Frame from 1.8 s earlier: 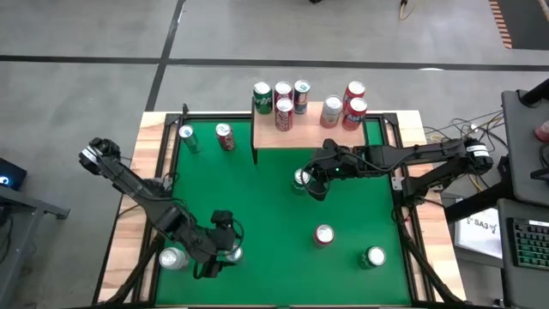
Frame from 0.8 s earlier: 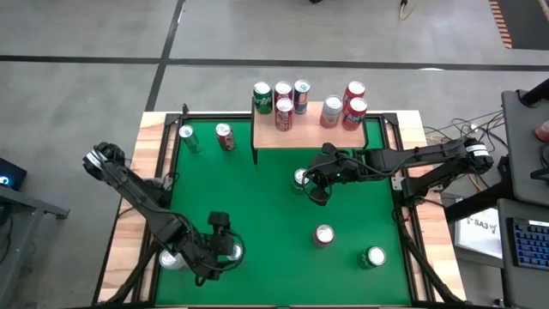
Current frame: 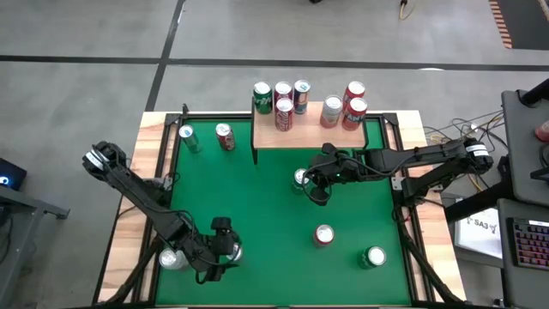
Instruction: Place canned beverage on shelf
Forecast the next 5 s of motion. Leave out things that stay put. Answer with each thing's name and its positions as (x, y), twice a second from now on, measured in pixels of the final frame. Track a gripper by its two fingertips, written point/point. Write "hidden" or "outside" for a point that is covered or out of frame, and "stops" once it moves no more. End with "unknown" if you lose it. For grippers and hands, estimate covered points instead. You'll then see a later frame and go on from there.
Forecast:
slim blue and silver can: (236, 254) (243, 225) (245, 203) (245, 185) (245, 168) (254, 162) (280, 156) (288, 157) (290, 158) (289, 157) (285, 153)
robot's left gripper: (241, 245)/(238, 266) (243, 227)/(242, 241) (245, 175)/(247, 188) (245, 161)/(249, 175) (246, 158)/(250, 172) (246, 153)/(250, 172) (251, 162)/(250, 182) (259, 153)/(261, 172) (278, 148)/(280, 167) (289, 148)/(291, 167) (286, 146)/(288, 160)
robot's right gripper: (303, 175)/(303, 175) (301, 182)/(301, 182) (283, 181)/(284, 179) (258, 183)/(261, 165) (250, 175)/(256, 156) (258, 171)/(261, 159) (281, 159)/(286, 148) (282, 162)/(286, 149) (282, 163)/(286, 150) (282, 164)/(285, 151) (283, 164)/(289, 145)

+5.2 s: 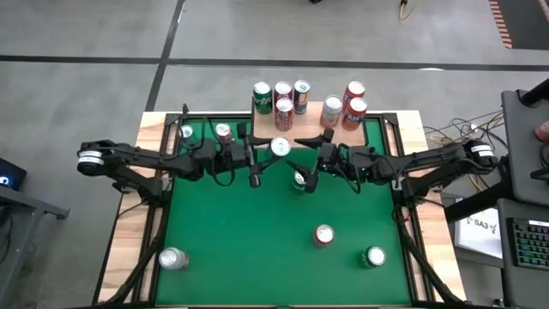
slim blue and silver can: (278, 151) (267, 152) (270, 153) (273, 151) (297, 139) (302, 132) (302, 131) stops
robot's left gripper: (278, 141)/(281, 155) (268, 144)/(272, 157) (271, 146)/(274, 158) (270, 143)/(275, 162) (260, 139)/(265, 159) (250, 135)/(254, 154) (250, 129)/(251, 145) stops
robot's right gripper: (286, 160)/(294, 141) (274, 162)/(281, 141) (264, 154)/(272, 135) (267, 151)/(273, 138) (292, 135)/(299, 123) (296, 126)/(303, 116) (297, 125)/(305, 116) (295, 124)/(303, 116) (296, 123)/(306, 113) (297, 120)/(310, 109) (294, 115)/(307, 102)

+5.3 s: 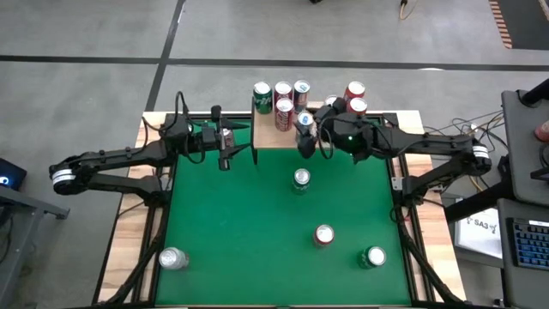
robot's left gripper: (249, 127)/(251, 142) (268, 133)/(268, 134) (296, 125)/(296, 125) (298, 118)/(298, 118) (301, 119)/(301, 119) (301, 119)/(301, 119) (302, 122)/(302, 122) (298, 119)/(298, 119) (266, 136)/(266, 136) (245, 132)/(245, 132) (246, 133)/(246, 133)
robot's right gripper: (294, 122)/(305, 109) (315, 125)/(316, 124) (314, 120)/(314, 120) (308, 116)/(308, 116) (308, 117)/(308, 117) (311, 118)/(311, 118) (310, 117)/(310, 117) (311, 114)/(311, 114) (299, 133)/(299, 133) (302, 127)/(302, 127) (307, 124)/(307, 124)

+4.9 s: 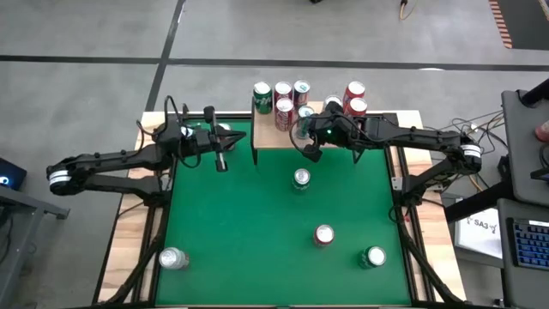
robot's left gripper: (246, 133)/(246, 133) (246, 133)/(246, 133) (246, 133)/(246, 133) (246, 133)/(246, 133) (246, 133)/(246, 133) (246, 133)/(246, 133) (250, 146)/(250, 146) (249, 175)/(249, 175) (216, 206)/(216, 206) (190, 240)/(190, 240) (173, 250)/(177, 254)
robot's right gripper: (306, 127)/(306, 127) (309, 122)/(309, 122) (312, 114)/(312, 114) (309, 113)/(309, 113) (308, 112)/(308, 112) (308, 112)/(308, 112) (300, 127)/(300, 127) (295, 139)/(295, 139) (294, 146)/(294, 146) (294, 150)/(294, 150) (294, 152)/(294, 152)

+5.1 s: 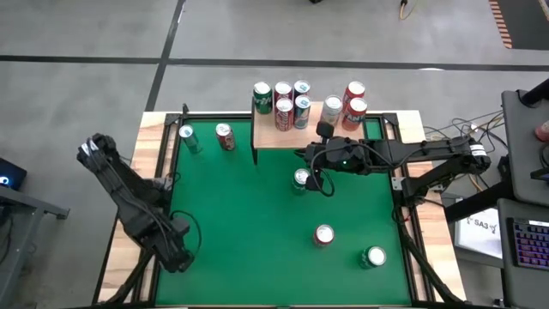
white and pink can: hidden hidden hidden hidden hidden (219, 214) (234, 197) (240, 192) (243, 190) (256, 181) (282, 168)
robot's left gripper: (168, 254)/(174, 259) (157, 247)/(173, 264) (162, 245)/(178, 261) (163, 247)/(179, 262) (173, 241)/(187, 251) (209, 206)/(221, 216) (222, 189)/(234, 201) (228, 183)/(239, 196) (233, 180)/(243, 195) (234, 168)/(246, 192) (264, 175)/(263, 204)
robot's right gripper: (294, 152)/(294, 152) (294, 158)/(294, 158) (294, 165)/(294, 165) (294, 166)/(295, 166) (295, 169)/(295, 169) (288, 179)/(288, 178) (267, 196)/(268, 182) (249, 204)/(252, 180) (241, 197)/(244, 179) (258, 188)/(260, 170) (285, 175)/(290, 157)

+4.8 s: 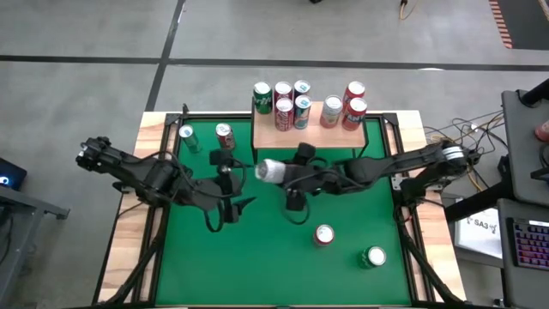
white and pink can: (272, 172) (296, 162) (300, 161) (299, 162) (298, 163) (297, 161) (292, 159) stops
robot's left gripper: (251, 166)/(255, 194) (272, 172)/(271, 200) (279, 161)/(282, 190) (287, 151)/(292, 180) (297, 148)/(303, 175) (298, 151)/(302, 170) (290, 146)/(297, 165) (284, 148)/(292, 166) stops
robot's right gripper: (276, 180)/(280, 162) (294, 170)/(300, 153) (294, 171)/(300, 153) (294, 171)/(300, 154) (294, 172)/(300, 154) (294, 173)/(300, 152) (294, 169)/(303, 145) (299, 167)/(309, 144) (281, 170)/(291, 147) (276, 160)/(286, 143) (278, 158)/(287, 142)

